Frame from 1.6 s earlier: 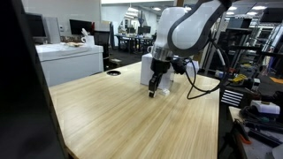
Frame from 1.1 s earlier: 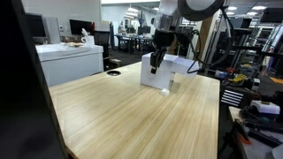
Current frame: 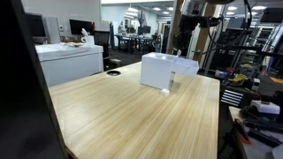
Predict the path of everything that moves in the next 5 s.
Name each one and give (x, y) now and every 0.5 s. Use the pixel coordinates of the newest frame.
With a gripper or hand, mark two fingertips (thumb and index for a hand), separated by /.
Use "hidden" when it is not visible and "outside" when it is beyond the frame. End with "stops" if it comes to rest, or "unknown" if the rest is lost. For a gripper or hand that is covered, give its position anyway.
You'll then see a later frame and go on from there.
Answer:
gripper: (178, 53)/(175, 55) (186, 59)/(181, 61) (186, 56)/(177, 60) (186, 57)/(178, 60) (180, 50)/(171, 54) (179, 61)/(171, 67) (181, 77)/(174, 85) (176, 87)/(170, 96) (175, 86)/(167, 94) (173, 86)/(164, 92) (170, 89)/(164, 93)

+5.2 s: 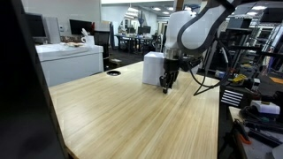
small white block: (168, 91) (166, 75) (165, 60) (169, 54) (177, 54) (184, 55) (184, 58) hidden hidden hidden hidden
gripper: (169, 90)/(165, 93) (167, 87)/(164, 89) (164, 60)/(161, 62) (171, 50)/(168, 51) (184, 50)/(179, 52) (185, 56)/(181, 57) (187, 58)/(181, 60) (190, 53)/(178, 56) (195, 49)/(186, 51) (199, 59)/(197, 60) (200, 63)/(200, 64)

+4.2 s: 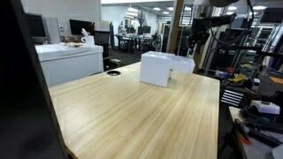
small white drawer cabinet: (157, 69) (157, 69) (157, 69) (155, 69) (152, 68) (152, 68) (151, 68) (151, 68) stops
translucent plastic drawer: (181, 64) (181, 64) (181, 64) (178, 64) (175, 64) (174, 64) (173, 64) (173, 64) (172, 63) (168, 62) (165, 61)
gripper: (197, 52)/(191, 54) (199, 61)/(199, 61) (199, 65)/(198, 65) (192, 66)/(191, 66) (188, 66)/(188, 66) (189, 64)/(189, 64) (188, 63)/(188, 63) (194, 69)/(193, 69) (188, 69)/(188, 69) (178, 68)/(178, 68) (175, 66)/(175, 66)

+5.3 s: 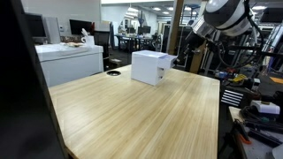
translucent plastic drawer: (164, 61) (162, 61) (159, 60) (156, 59) (154, 59) (152, 58) stops
white handheld controller: hidden hidden hidden hidden (232, 36) hidden hidden hidden (226, 35) (225, 34) (230, 36)
human hand on the left: outside (200, 53)/(199, 57) (196, 56)/(194, 59) (194, 56)/(193, 60) (199, 56)/(198, 59) (202, 55)/(201, 58) (203, 53)/(203, 56) (204, 52)/(205, 55) outside outside (221, 40)/(222, 42)
human hand on the right: outside outside outside (222, 40)/(220, 42) (229, 41)/(227, 43) (232, 41)/(230, 44) (232, 41)/(230, 44) (231, 41)/(229, 43) (228, 40)/(226, 43) (226, 40)/(224, 43) (230, 41)/(227, 43)
gripper: (175, 64)/(174, 64) (173, 63)/(173, 63) (170, 61)/(169, 62) (167, 61)/(167, 61) (165, 60)/(165, 60) (164, 60)/(164, 61) (163, 61)/(163, 62) (166, 62)/(162, 64) (170, 60)/(160, 63) (173, 57)/(160, 59) (180, 50)/(165, 52)

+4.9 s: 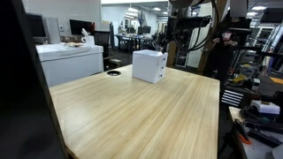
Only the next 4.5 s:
white handheld controller: (227, 36) (249, 36) (268, 43) hidden hidden hidden hidden hidden hidden hidden
human hand on the left: (218, 39)/(219, 42) (240, 42)/(243, 44) (263, 45)/(266, 49) (277, 48)/(281, 51) (280, 49)/(281, 52) outside outside outside outside outside
human hand on the right: (227, 41)/(224, 43) (249, 41)/(246, 44) (268, 45)/(267, 48) (280, 45)/(281, 49) outside outside outside outside outside outside
gripper: (179, 51)/(164, 53) (182, 46)/(167, 49) (184, 45)/(174, 48) (185, 44)/(181, 45) (184, 40)/(180, 41) (190, 41)/(187, 41) (192, 44)/(192, 40) (186, 37)/(181, 33) (183, 33)/(174, 33) (186, 35)/(178, 38)

